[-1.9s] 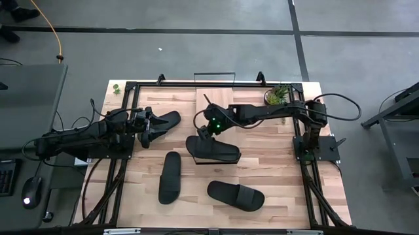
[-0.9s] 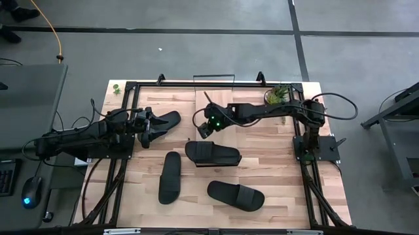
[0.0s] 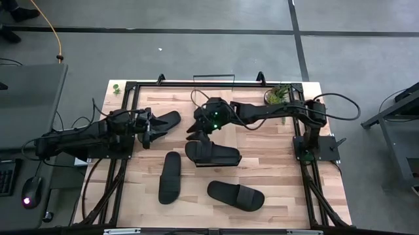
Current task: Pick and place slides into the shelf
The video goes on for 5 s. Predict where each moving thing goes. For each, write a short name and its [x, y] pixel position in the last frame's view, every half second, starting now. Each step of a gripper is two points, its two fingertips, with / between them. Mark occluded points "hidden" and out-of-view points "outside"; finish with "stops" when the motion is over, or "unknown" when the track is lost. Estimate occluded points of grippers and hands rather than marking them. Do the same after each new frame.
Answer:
robot's right gripper: [186, 138]/[187, 132] [190, 159]/[189, 150] [194, 178]/[192, 169] [207, 189]/[205, 180] [203, 185]/[201, 176] [203, 189]/[200, 179] [211, 195]/[208, 186] [223, 201]/[222, 193] [234, 200]/[232, 191] [233, 198]/[230, 190] [237, 201]/[233, 193]

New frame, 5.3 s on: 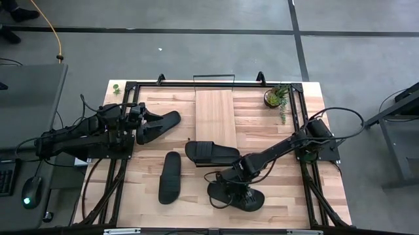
black slide sandal: [236, 196] [239, 197] [241, 197] [243, 198] [245, 199] [246, 199] [243, 198] [231, 195] [219, 190] [204, 180] [187, 162]
robot's right gripper: [240, 202]/[237, 194] [243, 204]/[240, 196] [244, 206]/[241, 198] [245, 209]/[242, 201] [245, 208]/[244, 205] [245, 207]/[245, 207] [244, 209]/[244, 209] [233, 210]/[233, 210] [221, 204]/[221, 204] [205, 194]/[205, 194] [186, 177]/[186, 177]

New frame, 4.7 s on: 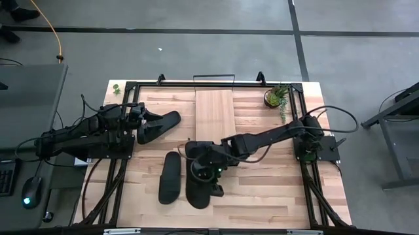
black slide sandal: [198, 176] [179, 153] [172, 129] [178, 120] [185, 111] [192, 102] [190, 104] [189, 107] [188, 110] [188, 117] [190, 114]
robot's left gripper: [163, 118]/[164, 125] [163, 118]/[164, 125] [163, 118]/[164, 126] [163, 120]/[164, 128] [164, 120]/[163, 127] [172, 122]/[171, 129] [176, 120]/[175, 129] [177, 121]/[177, 128] [177, 123]/[177, 124] [177, 126]/[177, 127] [177, 123]/[178, 124]
robot's right gripper: [198, 189]/[198, 189] [178, 167]/[178, 167] [168, 140]/[168, 140] [174, 120]/[174, 120] [183, 112]/[183, 112] [182, 110]/[182, 110] [183, 113]/[183, 113] [178, 116]/[178, 116] [179, 121]/[179, 120] [185, 128]/[185, 121] [205, 128]/[205, 120]

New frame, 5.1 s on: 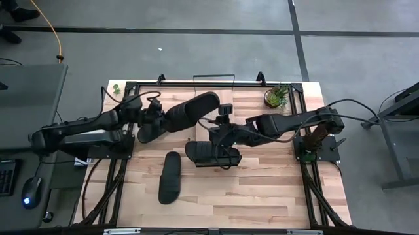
black slide sandal: [191, 112] [200, 114] [206, 120] [210, 129] [212, 136] [212, 135] [211, 136] [211, 136] [210, 136] [208, 138] [208, 140]
robot's left gripper: [178, 121]/[178, 122] [186, 122]/[186, 122] [193, 125]/[193, 125] [196, 134]/[196, 134] [199, 139]/[199, 139] [198, 139]/[198, 139] [197, 139]/[198, 140] [192, 141]/[194, 144] [190, 141]/[192, 145] [185, 142]/[187, 147] [182, 131]/[183, 136]
robot's right gripper: [208, 129]/[208, 122] [220, 138]/[220, 130] [223, 147]/[222, 139] [223, 148]/[223, 141] [222, 147]/[222, 139] [222, 147]/[222, 140] [222, 147]/[222, 140] [222, 147]/[222, 140] [221, 145]/[222, 137] [218, 134]/[220, 127] [210, 125]/[212, 119]

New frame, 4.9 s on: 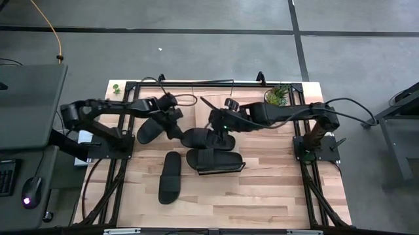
robot's left gripper: [182, 134]/[184, 139] [178, 114]/[178, 121] [169, 111]/[169, 119] [166, 109]/[168, 118] [165, 106]/[167, 114] stops
robot's right gripper: [211, 126]/[214, 120] [202, 123]/[204, 117] [201, 122]/[203, 116] [210, 130]/[212, 124] [207, 122]/[209, 117] [192, 127]/[194, 122] [190, 131]/[192, 125] [191, 133]/[193, 127] [202, 133]/[204, 127] [193, 132]/[195, 126] [197, 137]/[199, 131]

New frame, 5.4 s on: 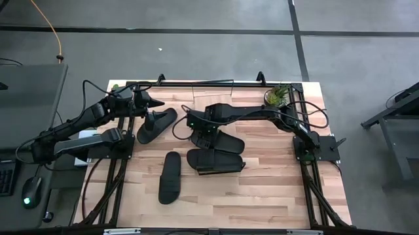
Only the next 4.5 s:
robot's left gripper: [164, 104]/[167, 113] [166, 109]/[167, 118] [168, 115]/[167, 124] stops
robot's right gripper: [203, 138]/[205, 132] [181, 135]/[182, 130] [177, 168]/[176, 162] [172, 175]/[172, 168] [172, 184]/[170, 177] [170, 191]/[168, 184] [170, 196]/[167, 190] [171, 196]/[169, 190] [172, 195]/[169, 187] [172, 190]/[169, 182]

